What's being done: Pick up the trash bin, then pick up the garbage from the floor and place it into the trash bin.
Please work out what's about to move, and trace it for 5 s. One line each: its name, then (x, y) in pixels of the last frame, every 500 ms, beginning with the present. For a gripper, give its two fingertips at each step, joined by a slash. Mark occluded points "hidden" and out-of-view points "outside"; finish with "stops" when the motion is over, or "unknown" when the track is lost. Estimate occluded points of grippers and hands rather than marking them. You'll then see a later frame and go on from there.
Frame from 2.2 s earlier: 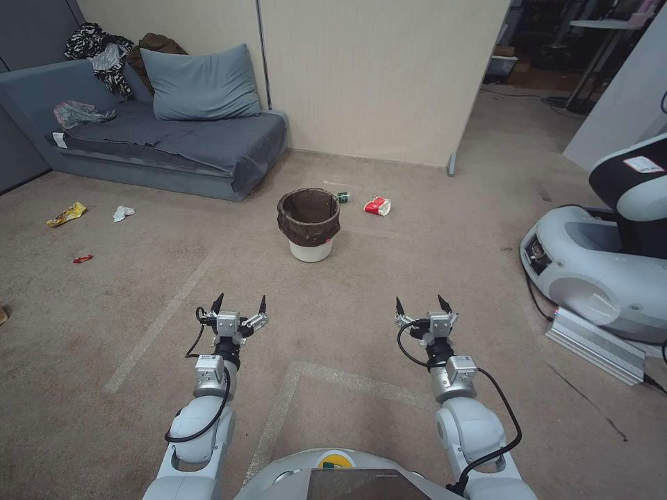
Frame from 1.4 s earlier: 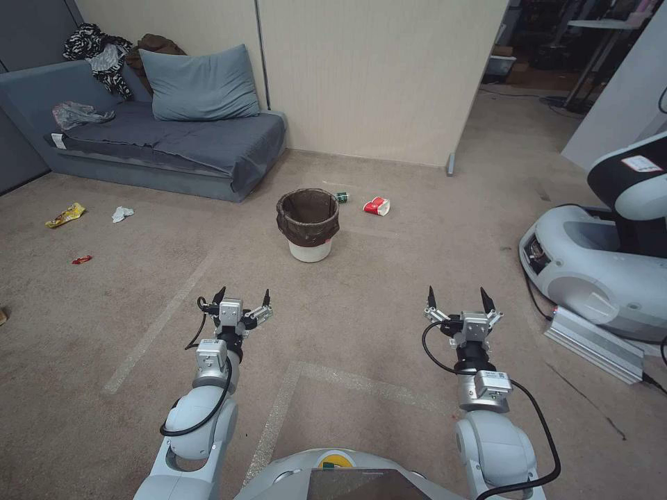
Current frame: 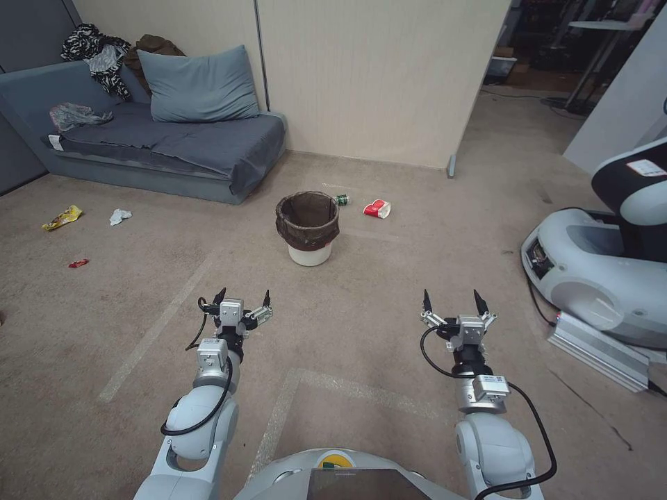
trash bin with brown liner: (307, 227) (306, 243) (305, 262) (305, 282) (304, 305) (303, 329) (302, 348) stops
red paper cup: (377, 209) (380, 221) (385, 233) (390, 247) (393, 261) (397, 276) (401, 289) stops
plastic bottle with green label: (339, 200) (338, 211) (339, 223) (341, 235) (342, 249) (343, 262) (345, 273) stops
robot's left gripper: (228, 288)/(270, 289) (229, 287)/(270, 289) (228, 287)/(270, 288) (228, 288)/(270, 290) (229, 288)/(270, 290) (229, 288)/(270, 290) (229, 288)/(271, 290) (232, 299)/(273, 299) (240, 320)/(279, 319) (242, 331)/(279, 330) (242, 336)/(278, 334)

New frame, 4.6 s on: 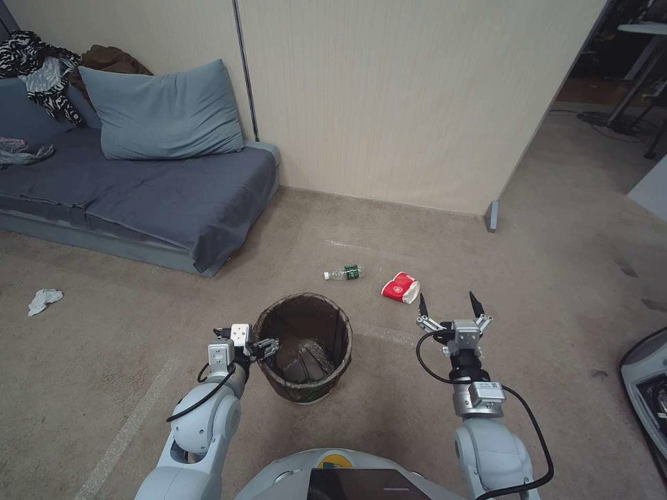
trash bin with brown liner: (302, 348) (301, 348) (303, 348) (302, 347) (300, 347) (298, 346) (298, 338) (297, 329) stops
red paper cup: (401, 289) (401, 289) (401, 289) (401, 289) (401, 289) (401, 289) (401, 289) (401, 289) (404, 300) (411, 326) (418, 352)
plastic bottle with green label: (345, 273) (345, 273) (345, 273) (345, 273) (345, 273) (345, 273) (345, 273) (345, 273) (346, 284) (348, 307) (349, 330)
robot's left gripper: (242, 333)/(279, 331) (243, 336)/(278, 334) (259, 338)/(275, 336) (267, 339)/(270, 339) (266, 338)/(268, 338) (263, 324)/(264, 324) (258, 306)/(260, 306) (257, 303)/(259, 303) stops

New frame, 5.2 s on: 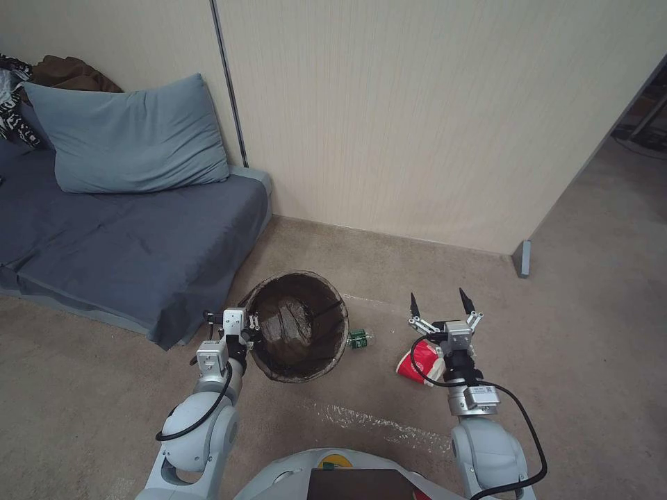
red paper cup: (420, 361) (420, 361) (420, 361) (420, 361) (420, 361) (419, 362) (421, 362) (413, 329) (402, 288) (392, 248) (348, 276)
robot's right gripper: (458, 290)/(412, 294) (469, 302)/(425, 297) (458, 337)/(419, 330) (454, 347)/(416, 339) (447, 367)/(413, 358) (435, 372)/(416, 366) (427, 367)/(427, 367) (430, 362)/(430, 362) (438, 307)/(437, 307) (401, 258)/(401, 258) (375, 265)/(375, 265)

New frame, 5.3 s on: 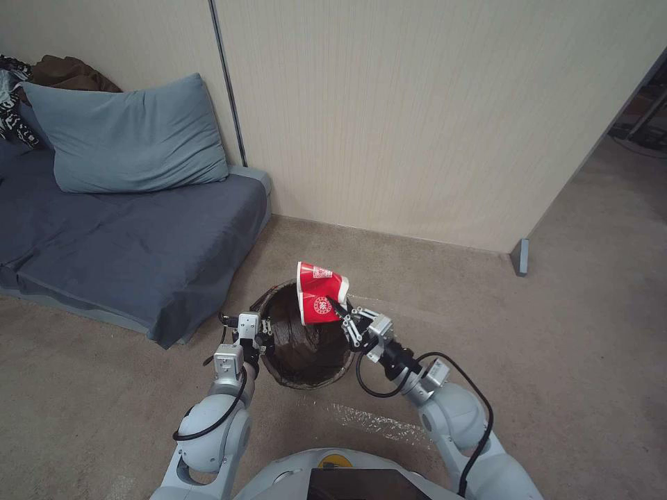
trash bin with brown liner: (306, 333) (307, 333) (309, 333) (310, 333) (309, 334) (303, 333) (298, 329) (292, 324) (288, 321) stops
red paper cup: (321, 293) (313, 311) (304, 329) (296, 348) (293, 353) (290, 352) (286, 349) (280, 344) (276, 340) stops
robot's left gripper: (262, 303)/(264, 303) (269, 305)/(270, 305) (270, 305)/(271, 305) (272, 306)/(274, 306) (271, 306)/(272, 306) (266, 307)/(268, 307) (255, 300)/(257, 300) (251, 298)/(252, 298) (249, 297)/(250, 297) (245, 294)/(246, 294) (243, 295)/(245, 295)
robot's right gripper: (362, 271)/(362, 271) (320, 311)/(320, 311) (322, 329)/(319, 333) (333, 322)/(313, 344) (339, 311)/(308, 344) (361, 288)/(324, 320) (427, 284)/(383, 294) (447, 309)/(404, 312) (443, 303)/(401, 306) (396, 302)/(365, 318) (389, 302)/(374, 332)

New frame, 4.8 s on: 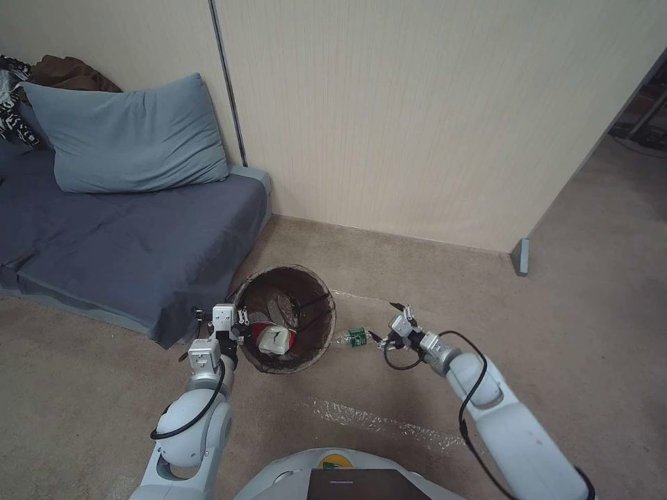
red paper cup: (273, 339) (275, 341) (276, 343) (276, 343) (274, 344) (273, 346) (272, 347) (273, 347) (274, 348) (277, 350) (280, 352)
plastic bottle with green label: (350, 339) (350, 339) (350, 339) (350, 339) (350, 339) (350, 339) (350, 337) (349, 335) (352, 318) (347, 285) (323, 266)
robot's left gripper: (244, 295)/(245, 295) (246, 297)/(247, 297) (246, 298)/(248, 298) (247, 299)/(249, 299) (245, 299)/(246, 299) (244, 301)/(246, 301) (244, 303)/(246, 303) (245, 303)/(247, 303) (246, 305)/(247, 305) (248, 305)/(250, 305) (253, 308)/(254, 307)
robot's right gripper: (389, 303)/(368, 331) (380, 304)/(371, 337) (360, 316)/(353, 350) (351, 323)/(346, 357) (349, 326)/(343, 359) (357, 326)/(349, 356) (355, 328)/(350, 346) (352, 336)/(351, 342) (354, 324)/(352, 329) (374, 283)/(368, 287) (335, 273)/(330, 279)

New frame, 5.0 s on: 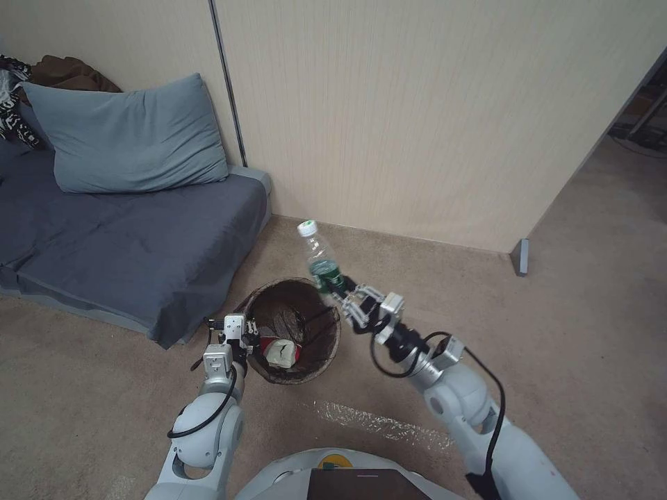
plastic bottle with green label: (323, 266) (281, 310) (282, 317) (298, 345) (301, 351) (299, 350) (299, 351) (300, 354) stops
robot's right gripper: (335, 273)/(330, 279) (292, 317)/(287, 324) (291, 325)/(284, 332) (301, 318)/(279, 343) (314, 302)/(283, 337) (415, 272)/(369, 286) (437, 296)/(391, 301) (435, 297)/(390, 302) (437, 290)/(391, 295) (434, 287)/(389, 292) (432, 283)/(387, 289)

